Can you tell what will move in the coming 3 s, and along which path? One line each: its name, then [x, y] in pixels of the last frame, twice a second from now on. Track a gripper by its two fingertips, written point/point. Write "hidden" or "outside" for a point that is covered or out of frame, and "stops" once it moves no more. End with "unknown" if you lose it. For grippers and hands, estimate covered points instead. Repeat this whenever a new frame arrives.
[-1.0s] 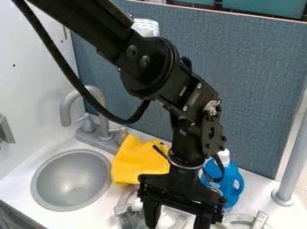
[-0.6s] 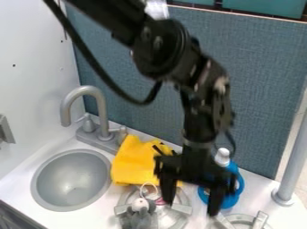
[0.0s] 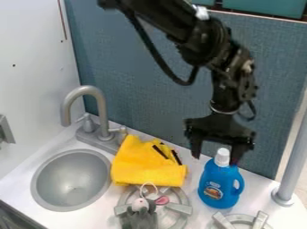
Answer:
blue toy detergent bottle: [221, 182] [218, 182] [202, 184] [187, 185] [177, 186] hidden hidden
black robot gripper: [196, 158]/[233, 165] [199, 159]/[233, 168] [184, 163]/[214, 170] [169, 167]/[194, 173] [159, 178]/[184, 182] [157, 199]/[185, 202] [155, 220]/[187, 221]

